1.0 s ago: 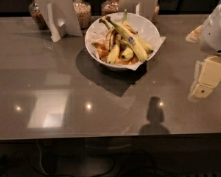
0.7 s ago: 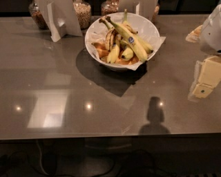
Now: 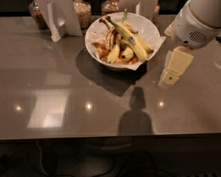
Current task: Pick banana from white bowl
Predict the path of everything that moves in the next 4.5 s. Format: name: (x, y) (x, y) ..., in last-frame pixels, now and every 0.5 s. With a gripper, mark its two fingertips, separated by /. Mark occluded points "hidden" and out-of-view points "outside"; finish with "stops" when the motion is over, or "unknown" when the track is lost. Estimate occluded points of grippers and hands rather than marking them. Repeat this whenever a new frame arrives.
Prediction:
yellow banana with blue sticker: (130, 39) (130, 39) (130, 39) (130, 39) (130, 39) (130, 39) (130, 39) (130, 40) (133, 38) (138, 35)
robot gripper: (164, 86)/(166, 32) (141, 71)/(149, 27) (125, 57)/(134, 24) (122, 48)/(131, 23) (122, 47)/(130, 26) (122, 46)/(130, 28) (122, 45)/(129, 31) (123, 44)/(129, 34) (124, 42)/(130, 33) (127, 36)/(133, 28)

